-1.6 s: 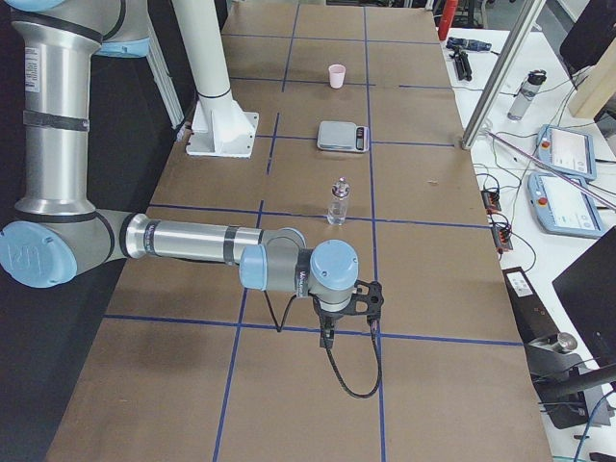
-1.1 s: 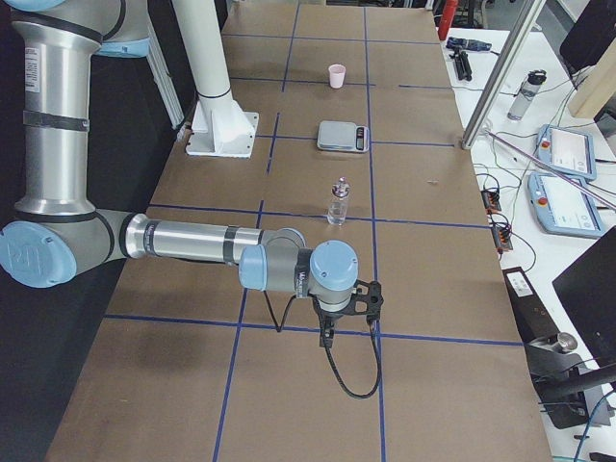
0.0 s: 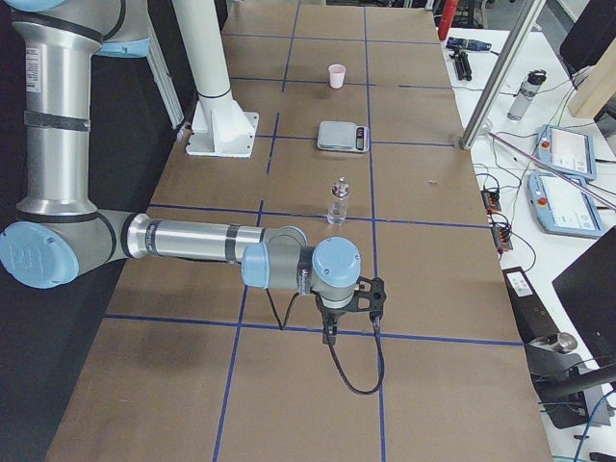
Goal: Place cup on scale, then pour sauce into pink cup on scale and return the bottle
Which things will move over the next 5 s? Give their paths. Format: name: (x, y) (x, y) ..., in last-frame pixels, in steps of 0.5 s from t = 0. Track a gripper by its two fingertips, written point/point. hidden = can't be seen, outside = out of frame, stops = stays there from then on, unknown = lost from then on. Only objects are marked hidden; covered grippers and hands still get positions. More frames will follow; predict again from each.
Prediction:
robot's left gripper: outside (367, 10)/(364, 17) (356, 33)/(355, 42) (348, 42)/(349, 51) (342, 53)/(344, 62) (338, 58)/(340, 69) (336, 61)/(337, 71) (336, 61)/(337, 71) (337, 64)/(338, 72) (337, 67)/(337, 72) (337, 69)/(337, 70)
robot's right gripper: (333, 299)/(330, 334) (334, 298)/(331, 334) (335, 298)/(332, 333) (335, 297)/(332, 333) (335, 298)/(332, 333) (335, 297)/(333, 333) (342, 282)/(339, 317) (351, 264)/(348, 298) (359, 237)/(356, 269) (365, 223)/(360, 255) (367, 219)/(361, 250)

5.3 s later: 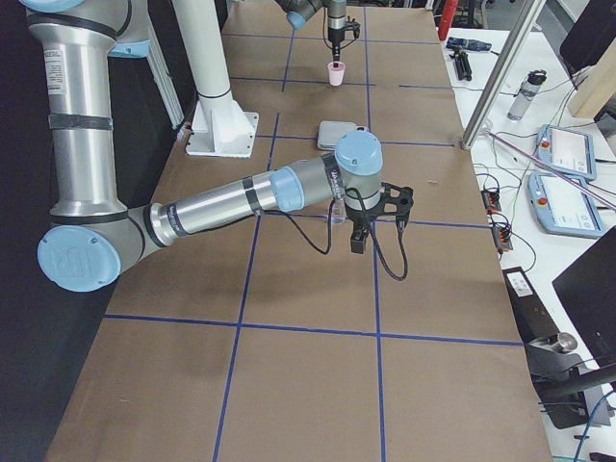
pink cup: (336, 73) (340, 74) (345, 74) (349, 82) (350, 94) (348, 106) (346, 116) (343, 119) (341, 122) stops
robot's left gripper: (337, 67)/(337, 67) (339, 63)/(339, 64) (343, 63)/(343, 64) (348, 74)/(348, 75) (347, 92)/(348, 92) (343, 104)/(343, 105) (345, 114)/(345, 114) (343, 114)/(343, 115) (340, 115)/(340, 116) (336, 106)/(340, 113) (331, 86)/(334, 96)
robot's right gripper: (368, 218)/(361, 249) (368, 209)/(361, 239) (357, 195)/(351, 221) (350, 181)/(345, 206) (340, 158)/(336, 184) (334, 152)/(331, 176) (332, 148)/(328, 172) (332, 147)/(328, 172) (331, 147)/(328, 171) (331, 146)/(328, 171) (329, 134)/(322, 158)

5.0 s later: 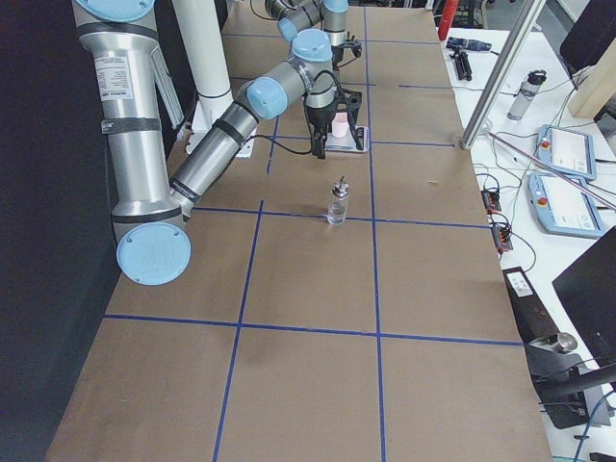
robot's left gripper: (331, 86)/(334, 96) (337, 73)/(339, 82) (348, 57)/(347, 66) (354, 45)/(351, 54) (355, 41)/(352, 51) (357, 38)/(353, 49) (360, 33)/(353, 43) (365, 24)/(357, 35) stops
robot's right gripper: (328, 134)/(322, 158) (320, 144)/(314, 164) (310, 163)/(307, 185) (312, 174)/(311, 196) (313, 190)/(313, 211) (311, 193)/(312, 213) (315, 196)/(316, 216) (318, 193)/(320, 213) (319, 189)/(322, 208) (319, 194)/(322, 212) (321, 197)/(324, 215)

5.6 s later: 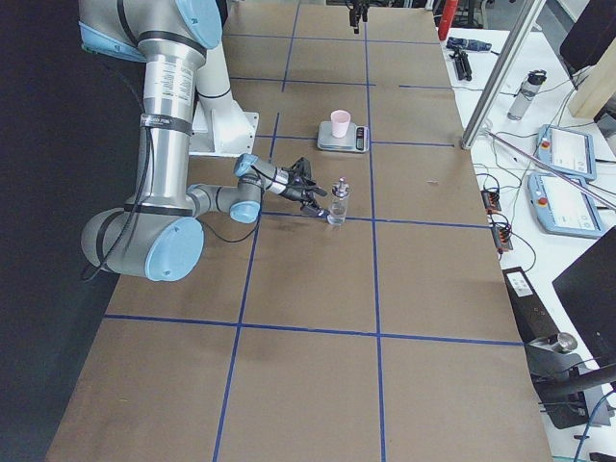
clear glass sauce bottle: (338, 202) (338, 202) (338, 202) (339, 202) (339, 201) (340, 201) (342, 198) (347, 190) (355, 177) (362, 157) (364, 143)
robot's right gripper: (327, 196)/(329, 214) (331, 197)/(333, 214) (334, 197)/(337, 215) (336, 195)/(339, 213) (341, 196)/(343, 214) (343, 196)/(346, 214) (346, 198)/(348, 212) (354, 192)/(358, 204) (361, 180)/(366, 192) (367, 158)/(372, 167) (370, 149)/(375, 157)

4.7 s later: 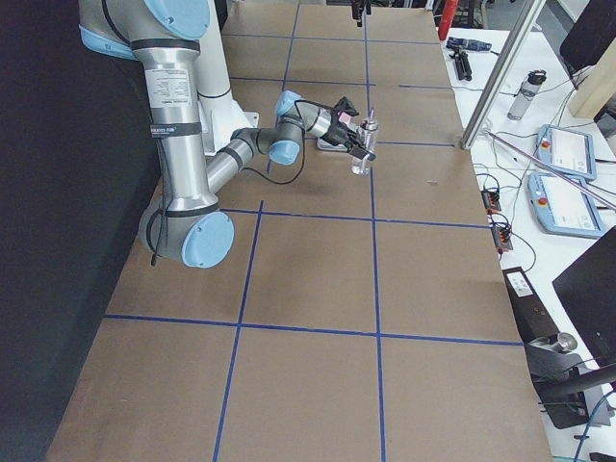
clear glass sauce bottle: (365, 145) (363, 141) (362, 136) (358, 132) (354, 129) (353, 132) (351, 134) (351, 135) (352, 134) stops
robot's left gripper: (369, 15)/(361, 27) (370, 15)/(361, 27) (371, 14)/(362, 26) (379, 3)/(370, 15) outside/(375, 2) outside stops
robot's right gripper: (370, 150)/(374, 159) (369, 149)/(375, 155) (366, 147)/(373, 148) (361, 139)/(368, 137) (359, 137)/(366, 132) (355, 142)/(360, 133) (355, 142)/(360, 131) (357, 141)/(361, 129) (358, 139)/(362, 125) stops

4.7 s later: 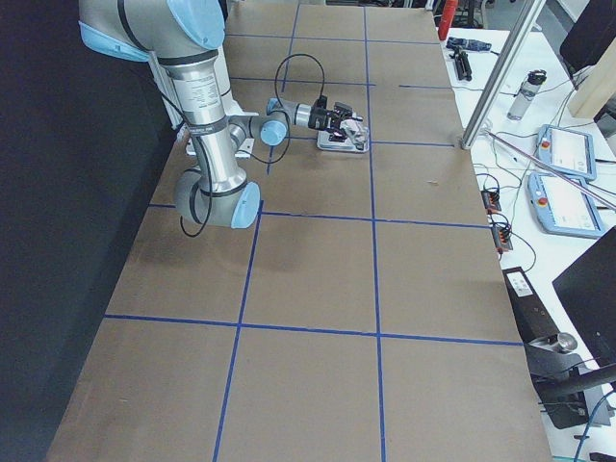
clear glass sauce bottle: (353, 131) (353, 130) (352, 130) (353, 130) (353, 130) (353, 130) (354, 129) (354, 128) (354, 128) (354, 125) (351, 114)

